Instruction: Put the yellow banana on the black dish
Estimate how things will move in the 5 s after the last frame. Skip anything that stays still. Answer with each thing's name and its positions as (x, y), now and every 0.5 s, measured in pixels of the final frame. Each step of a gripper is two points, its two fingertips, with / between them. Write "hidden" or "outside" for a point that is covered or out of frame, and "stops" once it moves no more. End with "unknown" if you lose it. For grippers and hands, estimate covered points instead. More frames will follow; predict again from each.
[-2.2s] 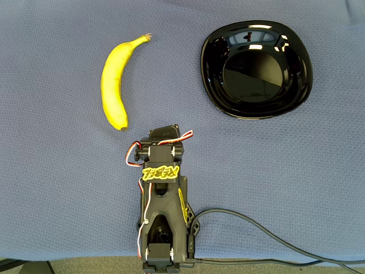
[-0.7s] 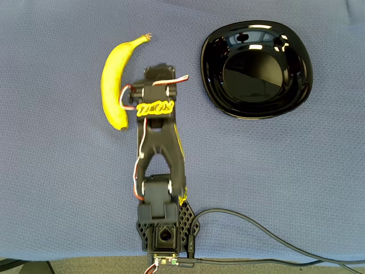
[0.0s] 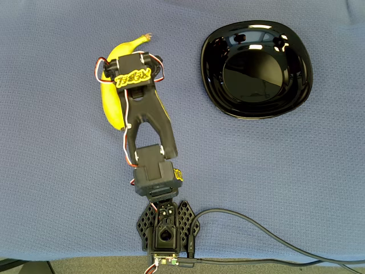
yellow banana: (116, 81) (116, 81) (116, 81) (116, 81) (116, 81) (116, 81) (116, 80) (116, 80) (113, 79) (110, 77) (119, 68)
black robot gripper: (134, 71)/(148, 68) (112, 69)/(144, 59) (102, 71)/(143, 59) (99, 74)/(136, 61) (99, 79)/(137, 68) (101, 84)/(140, 77) (101, 86)/(132, 82) (101, 86)/(124, 83) (99, 85)/(120, 81) (96, 83)/(117, 79) (105, 73)/(127, 70)

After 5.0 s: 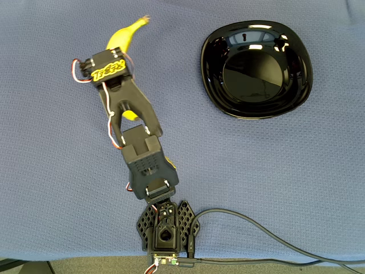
yellow banana: (119, 68) (150, 64) (180, 59) (204, 61) (219, 62) (233, 63) (247, 64) (261, 65) (263, 65) (261, 63) (259, 62)
black robot gripper: (105, 73)/(127, 70) (135, 65)/(157, 65) (166, 58)/(187, 60) (190, 57)/(211, 60) (205, 59)/(226, 63) (218, 60)/(239, 64) (231, 61)/(253, 65) (245, 63)/(266, 67) (247, 62)/(268, 66) (246, 62)/(267, 65) (244, 61)/(266, 64)

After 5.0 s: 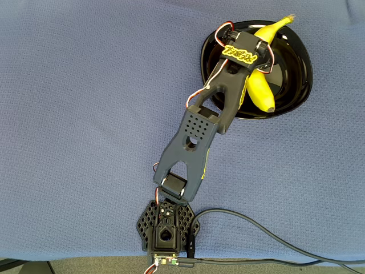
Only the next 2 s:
black robot gripper: (244, 61)/(266, 64) (234, 58)/(264, 63) (218, 52)/(249, 56) (189, 62)/(213, 63) (154, 84)/(167, 81)

